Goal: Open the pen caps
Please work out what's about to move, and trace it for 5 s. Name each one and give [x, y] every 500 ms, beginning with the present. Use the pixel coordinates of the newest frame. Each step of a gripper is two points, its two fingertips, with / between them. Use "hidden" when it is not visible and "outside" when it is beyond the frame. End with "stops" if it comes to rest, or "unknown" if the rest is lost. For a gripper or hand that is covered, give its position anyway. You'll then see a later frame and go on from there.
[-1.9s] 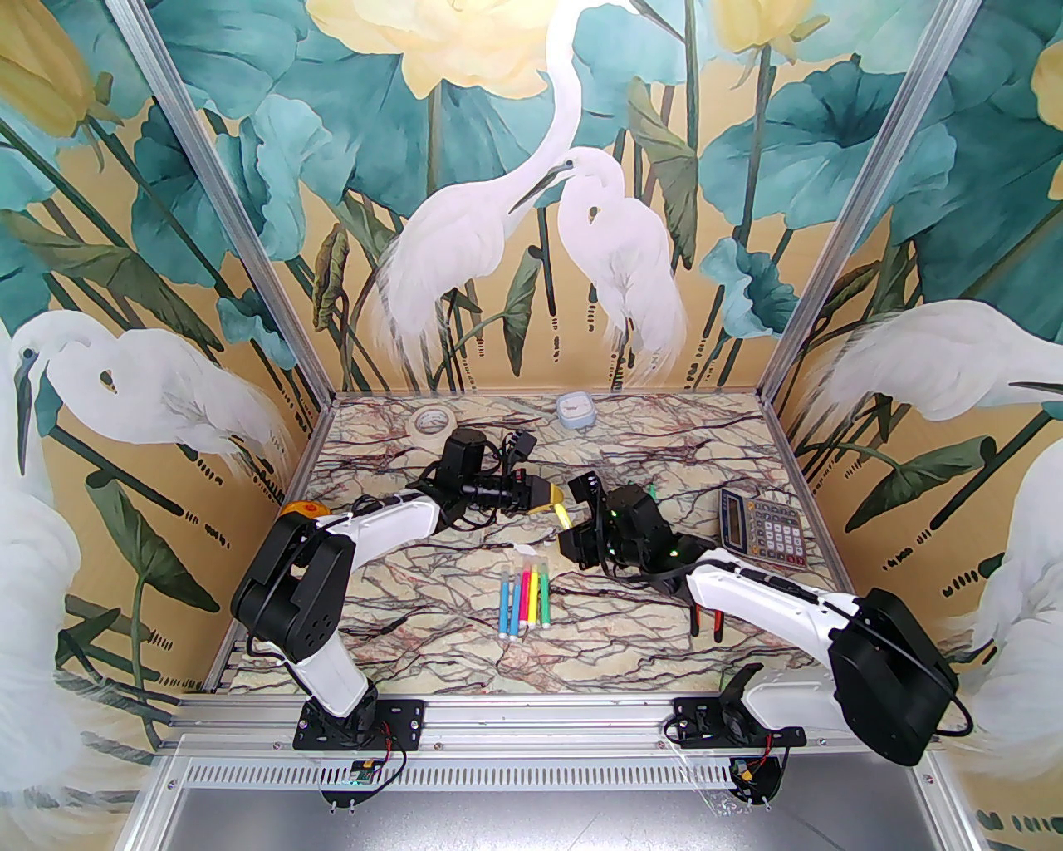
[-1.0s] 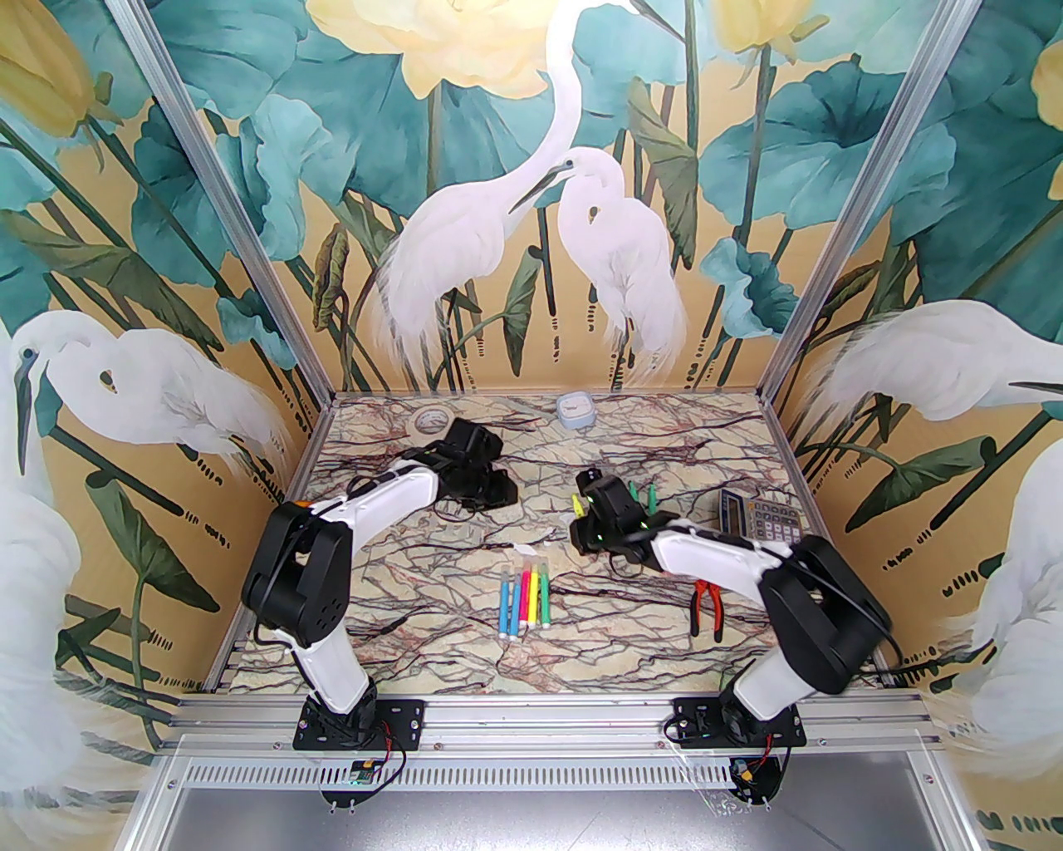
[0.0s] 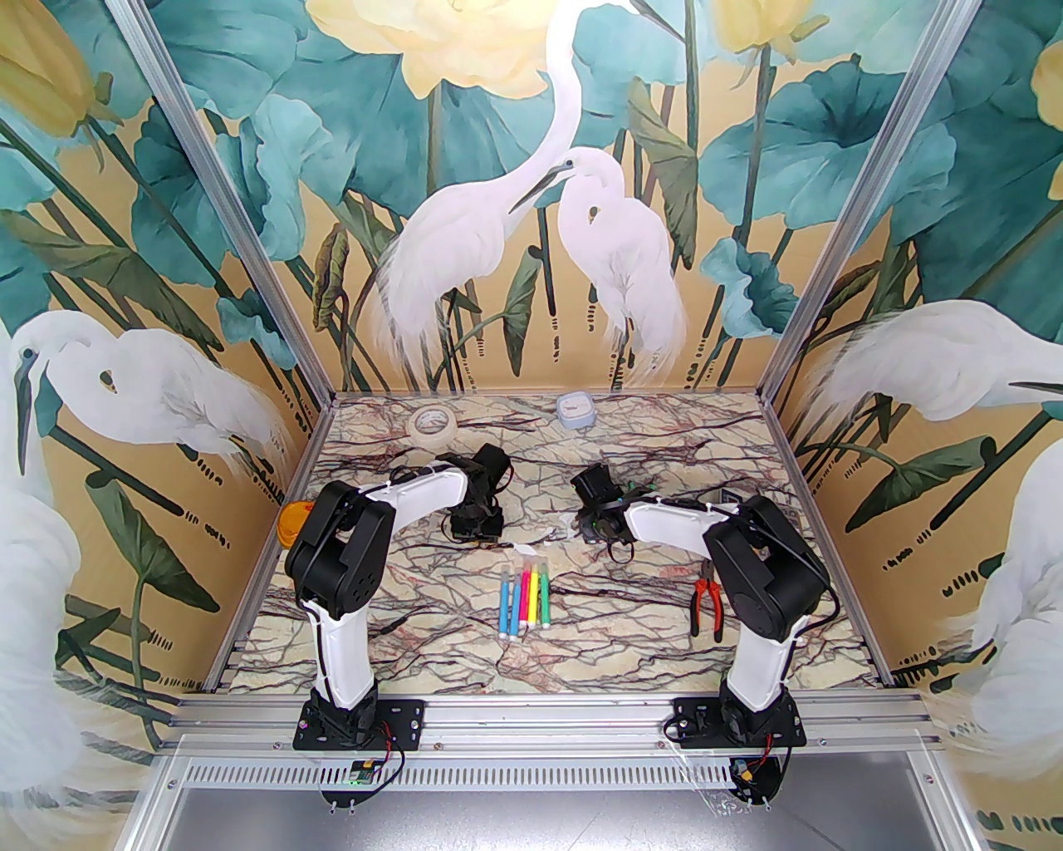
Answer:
green highlighter pen: [545, 598] [545, 598] [545, 598] [545, 598] [545, 598] [546, 598] [550, 597] [555, 596] [555, 587] [570, 558] [565, 535]
clear pen cap: [543, 568] [543, 568] [543, 568] hidden hidden hidden hidden hidden hidden [558, 525] [555, 507]
left gripper: [478, 535]/[483, 535] [476, 536]/[485, 535] [474, 537]/[486, 535] [480, 528]/[490, 522] [489, 517]/[494, 506] [493, 510]/[494, 497] [491, 510]/[492, 496] [489, 509]/[489, 496] [490, 507]/[490, 495] [507, 504]/[507, 492] [536, 500]/[536, 489]
right gripper: [598, 524]/[608, 520] [596, 524]/[609, 520] [595, 525]/[611, 520] [573, 542]/[589, 539] [545, 564]/[560, 562] [536, 594]/[552, 592] [542, 595]/[555, 592] [547, 596]/[559, 593] [550, 590]/[560, 587] [563, 562]/[573, 558] [560, 542]/[570, 539]

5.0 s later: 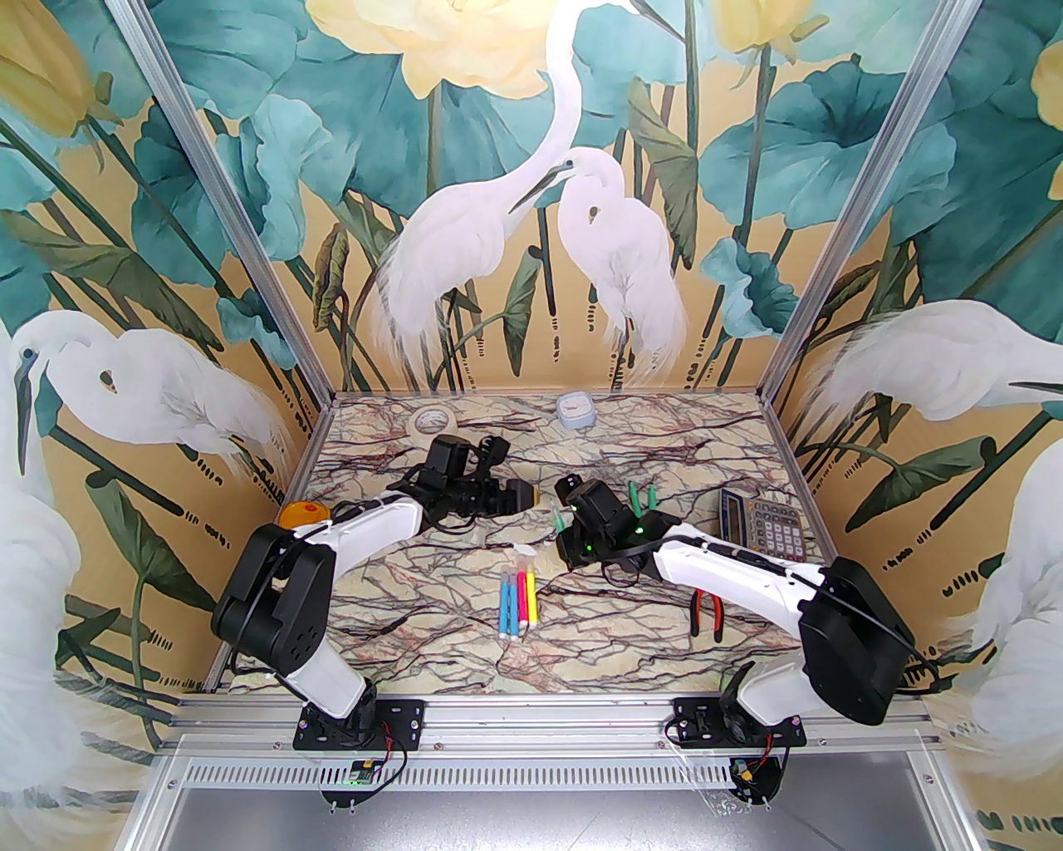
clear pen cap: [555, 507] [553, 505] [551, 503] [550, 500] [553, 498] [554, 497] [549, 503] [533, 482] hidden hidden hidden
left gripper: [536, 500]/[536, 489] [542, 501]/[542, 490] [548, 501]/[548, 491] [553, 502]/[553, 492] [555, 498]/[555, 490] [556, 497]/[556, 490] [552, 504]/[552, 498] [535, 484]/[534, 477] [518, 496]/[518, 489] [498, 526]/[502, 522] [492, 535]/[499, 533]
right gripper: [560, 542]/[570, 539] [557, 540]/[567, 536] [554, 537]/[564, 534] [551, 535]/[561, 532] [553, 533]/[563, 530] [555, 533]/[565, 530] [556, 541]/[566, 536] [566, 562]/[576, 557] [576, 542]/[586, 538] [585, 533]/[595, 530] [584, 533]/[595, 529]

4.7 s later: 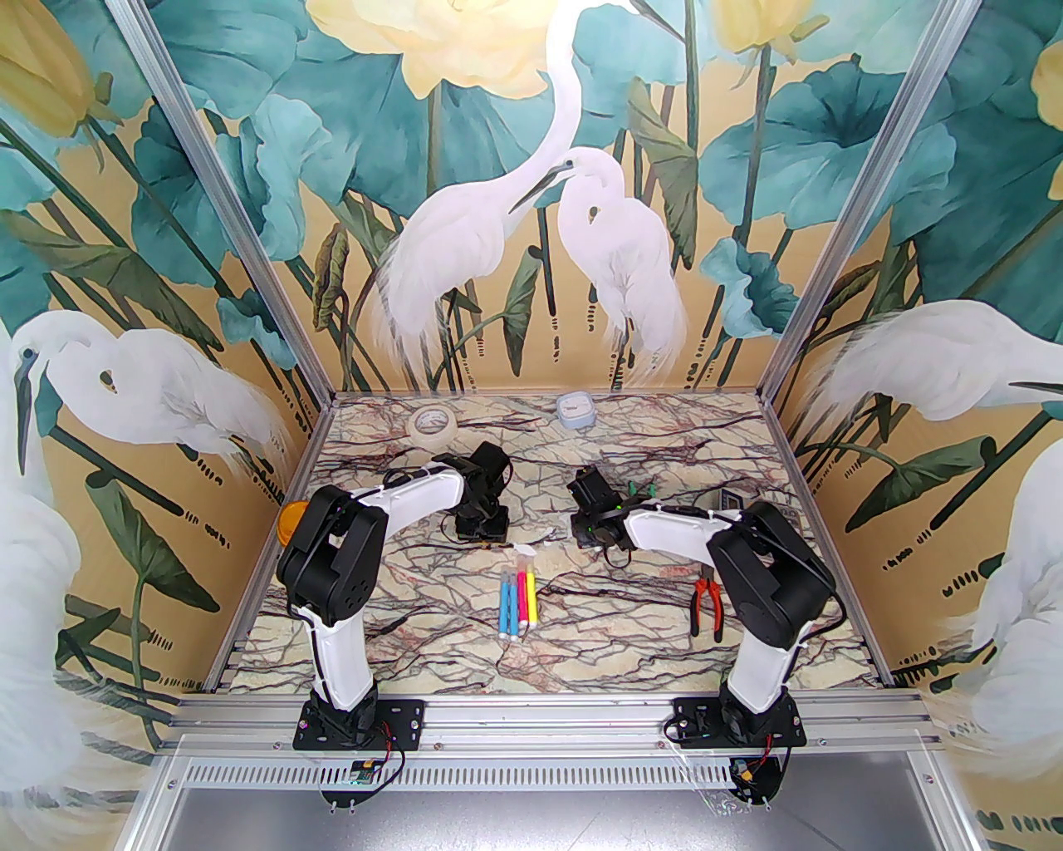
yellow highlighter pen: [531, 595] [531, 595] [531, 595] [531, 595] [531, 595] [531, 595] [536, 594] [540, 592] [543, 587] [546, 575] [547, 554]
clear pen cap: [530, 563] [530, 563] [530, 563] [530, 563] hidden hidden hidden hidden hidden hidden [538, 517]
left gripper: [490, 539]/[495, 537] [494, 533]/[501, 530] [498, 528]/[507, 523] [503, 515]/[510, 505] [493, 504]/[492, 490] [493, 502]/[492, 489] [492, 502]/[490, 489] [490, 502]/[488, 489] [488, 502]/[487, 489] [499, 502]/[498, 489] [526, 503]/[525, 491]
right gripper: [588, 532]/[598, 529] [581, 533]/[593, 530] [574, 534]/[587, 531] [556, 547]/[571, 544] [523, 587]/[540, 583] [522, 597]/[538, 593] [529, 596]/[543, 592] [535, 594]/[546, 591] [538, 591]/[548, 588] [541, 581]/[551, 577] [544, 561]/[554, 558]

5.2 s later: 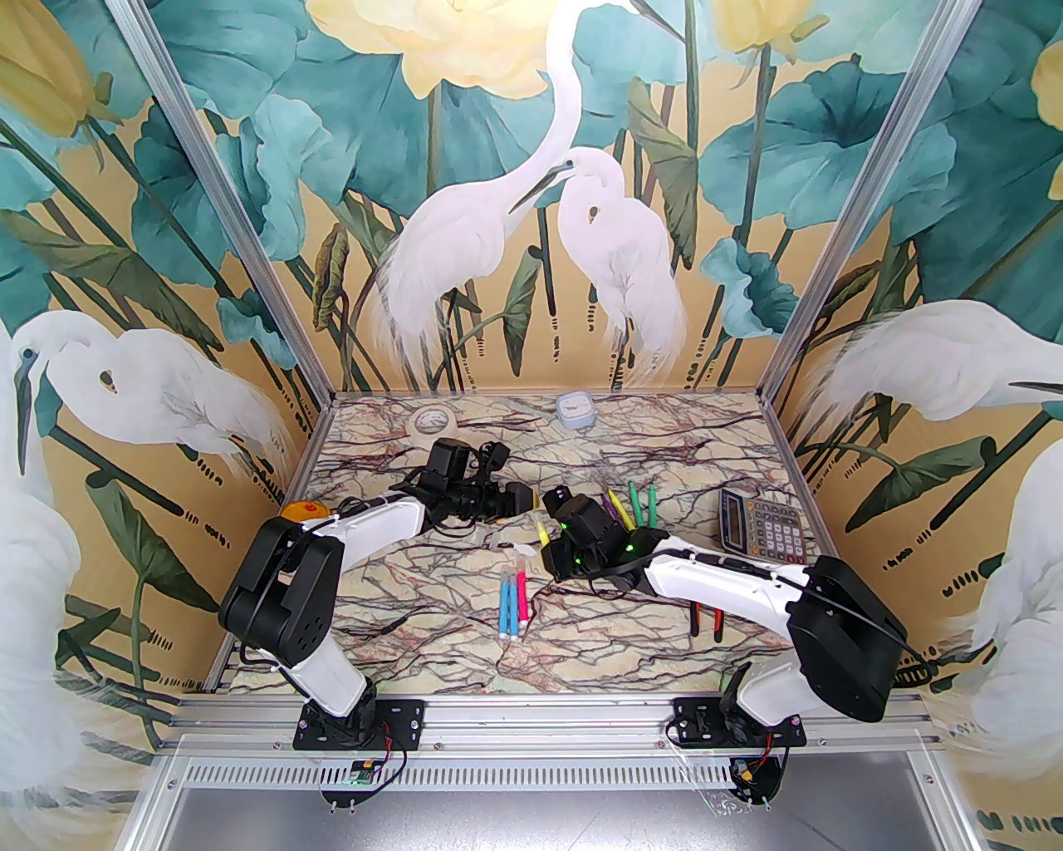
clear pen cap: [538, 517] [536, 512] [536, 511] [538, 509] [539, 506] [540, 504] [538, 502] [531, 490] hidden hidden hidden
left gripper: [536, 504]/[536, 492] [541, 510]/[541, 499] [541, 512]/[541, 500] [543, 511]/[543, 503] [543, 507]/[543, 500] [543, 502]/[543, 495] [543, 502]/[543, 495] [533, 494]/[531, 487] [518, 512]/[519, 507] [503, 531]/[506, 528] [493, 541]/[499, 539]
right gripper: [545, 553]/[555, 550] [541, 548]/[551, 545] [540, 547]/[550, 544] [537, 545]/[547, 542] [539, 544]/[549, 540] [541, 542]/[553, 537] [545, 542]/[555, 537] [553, 567]/[563, 562] [561, 557]/[571, 553] [568, 548]/[578, 544] [573, 542]/[583, 539]

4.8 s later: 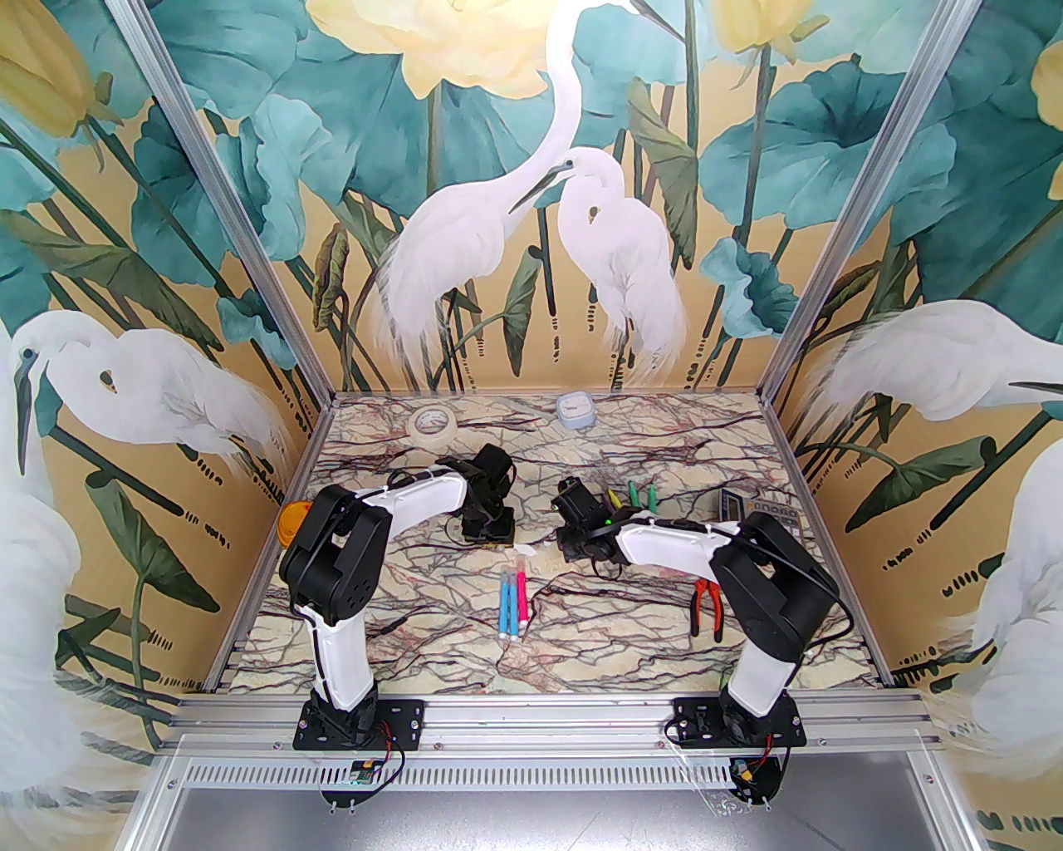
pink highlighter pen: [522, 597] [522, 597] [522, 597] [522, 597] [522, 597] [522, 597] [522, 597] hidden [529, 593] [531, 587] [556, 557]
clear pen cap: [520, 565] [520, 565] [520, 565] [520, 565] [520, 565] [520, 565] hidden hidden hidden hidden [546, 530]
left gripper: [493, 542]/[498, 540] [493, 540]/[501, 537] [493, 537]/[503, 535] [493, 535]/[505, 532] [502, 516]/[506, 505] [483, 514]/[482, 501] [476, 511]/[474, 498] [477, 510]/[476, 497] [479, 510]/[477, 497] [483, 510]/[482, 497] [503, 507]/[502, 494]
right gripper: [573, 542]/[583, 539] [572, 543]/[584, 539] [571, 544]/[584, 540] [570, 545]/[585, 540] [536, 574]/[551, 571] [515, 599]/[530, 596] [514, 604]/[530, 601] [520, 601]/[533, 598] [526, 598]/[535, 594] [528, 592]/[538, 588] [551, 563]/[561, 560]

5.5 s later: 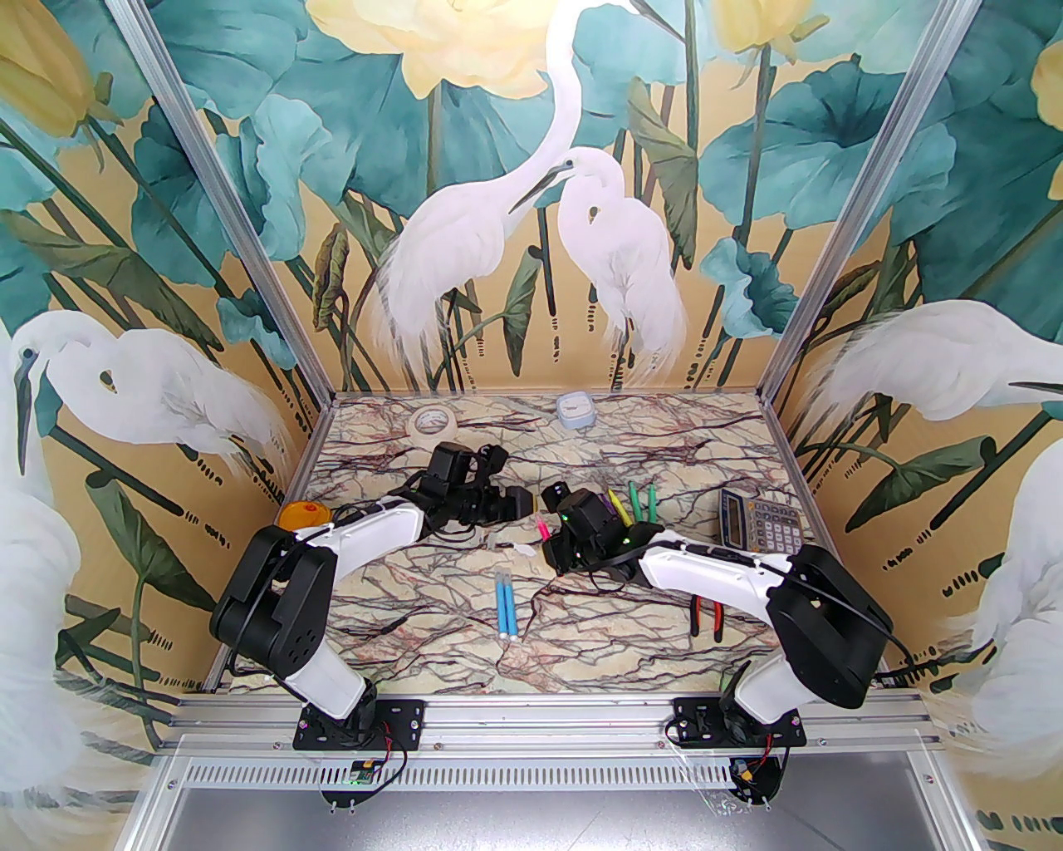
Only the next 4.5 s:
clear pen cap: [538, 517] [537, 509] [538, 501] [544, 495] [544, 490] hidden hidden hidden hidden [493, 542]
left gripper: [535, 509]/[535, 495] [538, 505]/[538, 493] [542, 501]/[542, 492] [546, 495]/[546, 488] [547, 491]/[547, 484] [538, 500]/[538, 493] [523, 515]/[525, 509] [508, 530]/[512, 525] [497, 540]/[502, 539] [490, 540]/[502, 539]
right gripper: [546, 548]/[556, 545] [544, 544]/[554, 540] [542, 539]/[552, 536] [544, 533]/[554, 530] [546, 530]/[556, 527] [550, 533]/[560, 530] [556, 538]/[566, 535] [561, 544]/[571, 540] stops

